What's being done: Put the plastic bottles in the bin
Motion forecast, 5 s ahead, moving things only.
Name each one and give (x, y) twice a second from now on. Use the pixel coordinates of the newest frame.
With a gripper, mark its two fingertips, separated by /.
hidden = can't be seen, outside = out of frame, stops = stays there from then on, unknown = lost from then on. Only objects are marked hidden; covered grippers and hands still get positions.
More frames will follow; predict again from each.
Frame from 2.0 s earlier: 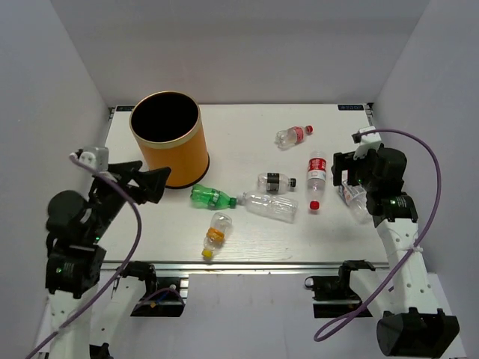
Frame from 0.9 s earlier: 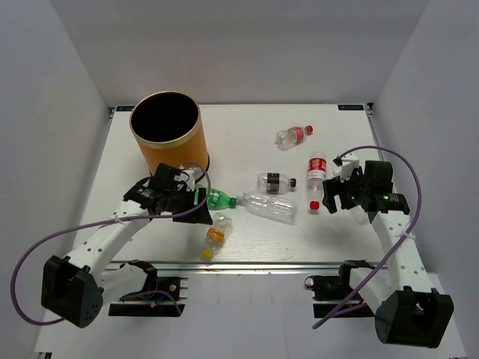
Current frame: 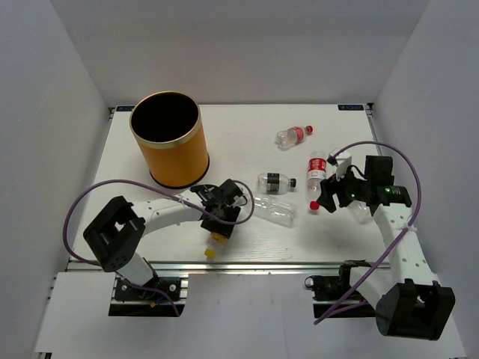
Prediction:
small bottle with yellow cap and orange label: (219, 235) (227, 132) (178, 107) hidden hidden hidden hidden hidden hidden hidden hidden
large clear unlabelled bottle: (269, 209) (269, 209) (269, 208) (267, 208) (266, 206) (255, 182) (221, 109) (172, 94) (168, 124) (180, 133) (181, 133)
robot's left gripper: (214, 231)/(228, 236) (224, 123)/(244, 125) (154, 102)/(172, 97) (145, 106)/(172, 100) (189, 162)/(213, 167) (178, 217)/(202, 209) (178, 226)/(200, 217) (177, 235)/(199, 224) (185, 228)/(206, 216) (202, 209)/(221, 194) (215, 203)/(235, 189)
robot's right gripper: (317, 201)/(331, 189) (289, 200)/(299, 182) (282, 199)/(293, 183) (278, 207)/(289, 190) (270, 220)/(280, 203) (272, 223)/(277, 210) (236, 136)/(243, 118) (171, 110)/(178, 94) (160, 115)/(171, 94) (264, 69)/(276, 60) (299, 161)/(316, 151)

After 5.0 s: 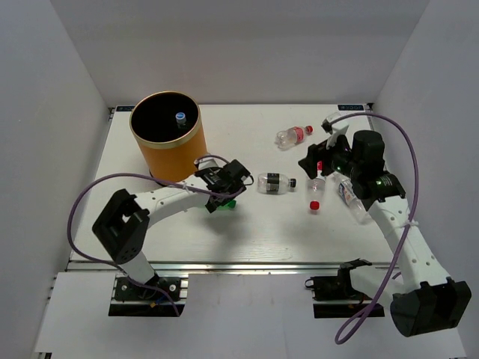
large clear unlabelled bottle: (182, 133) (177, 128) (167, 130) (161, 132) (161, 132) hidden hidden hidden hidden hidden hidden
green bottle: (213, 199) (213, 198) (214, 196) (225, 190) (262, 136) hidden hidden hidden hidden hidden hidden
small bottle with black cap and label: (276, 183) (276, 183) (276, 183) (276, 183) (276, 183) (276, 183) (276, 183) (273, 186) (268, 183) (252, 144) (205, 81)
robot's left gripper: (215, 203)/(235, 189) (205, 206)/(225, 193) (201, 211)/(217, 201) (215, 209)/(228, 206) (252, 149)/(267, 149) (172, 117)/(186, 110) (155, 123)/(181, 112) (181, 154)/(207, 153) (180, 180)/(204, 181) (189, 206)/(209, 205) (192, 224)/(212, 223)
robot's right gripper: (299, 161)/(316, 151) (304, 165)/(322, 156) (308, 171)/(325, 161) (307, 178)/(319, 171) (310, 180)/(320, 174) (308, 184)/(322, 176) (299, 185)/(312, 168) (278, 193)/(282, 174) (271, 198)/(273, 180) (259, 176)/(261, 166) (189, 100)/(192, 85)

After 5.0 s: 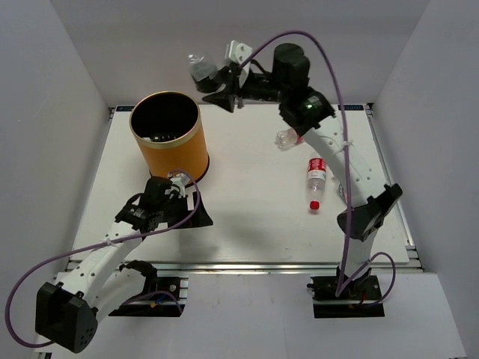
small bottle with black cap and label: (209, 77) (167, 122) (161, 136) (162, 139) (162, 139) (162, 139) (162, 139) hidden hidden hidden hidden
tall bottle with red cap and label: (317, 180) (317, 180) (317, 180) (317, 180) (317, 180) (309, 180) (281, 118) (163, 81) (159, 127) (161, 132) hidden
water bottle with blue label and white cap: (355, 196) (355, 196) (355, 196) (355, 196) (355, 196) (355, 196) (355, 196) (355, 196) (354, 195) (353, 195) (336, 168)
robot's left gripper: (192, 224)/(212, 222) (193, 222)/(213, 222) (234, 200)/(249, 203) (298, 175)/(318, 183) (306, 175)/(328, 180) (306, 185)/(314, 187) (274, 129)/(287, 130) (156, 91)/(170, 85) (137, 113)/(160, 105) (163, 104)/(191, 102) (179, 133)/(204, 135)
robot's right gripper: (201, 97)/(205, 81) (155, 130)/(162, 108) (212, 68)/(212, 68) (341, 144)/(369, 138) (372, 176)/(400, 178) (362, 190)/(389, 194) (347, 195)/(370, 193) (347, 196)/(369, 191) (347, 203)/(368, 195) (348, 212)/(368, 203) (341, 197)/(352, 189)

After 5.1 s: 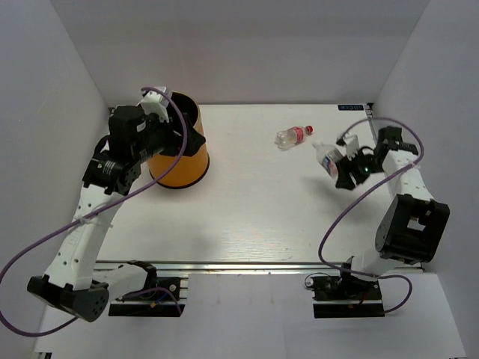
water bottle with blue label and white cap: (334, 164) (240, 93) (170, 86) (165, 109) (170, 118) stops
small bottle with red cap and label: (293, 137) (293, 137) (293, 137) (293, 137) (293, 137) (293, 137) (293, 137) (294, 137) (298, 139) (277, 143) (207, 108)
robot's left gripper: (179, 135)/(204, 138) (144, 131)/(172, 136) (138, 151)/(166, 152) (151, 154)/(177, 155) (174, 164)/(197, 165) (173, 169)/(195, 171) (173, 177)/(195, 176) (175, 182)/(197, 180) (174, 186)/(196, 183) (171, 186)/(193, 184) (154, 206)/(177, 203)
robot's right gripper: (336, 186)/(345, 177) (236, 118)/(240, 102) (166, 110)/(171, 94) (162, 113)/(173, 93) (276, 57)/(276, 57) (293, 127)/(303, 108) (311, 142)/(310, 121) (291, 144)/(287, 124) (291, 150)/(287, 138) (281, 163)/(276, 151) (194, 98)/(195, 76)

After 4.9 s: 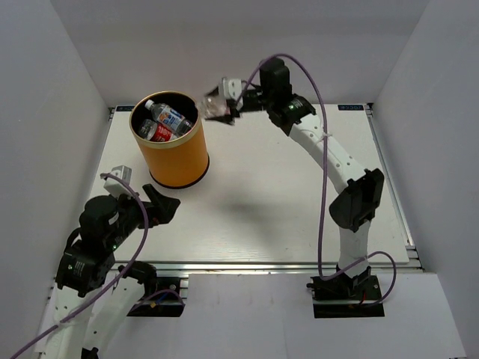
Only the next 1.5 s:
small bottle with red cap and label: (216, 106) (174, 116) (159, 132) (159, 131)
robot's left gripper: (156, 202)/(179, 199) (155, 211)/(178, 206) (157, 214)/(179, 209) (171, 204)/(192, 203)
robot's right gripper: (205, 117)/(203, 97) (157, 116)/(160, 97) (160, 109)/(171, 83) (240, 133)/(261, 112)

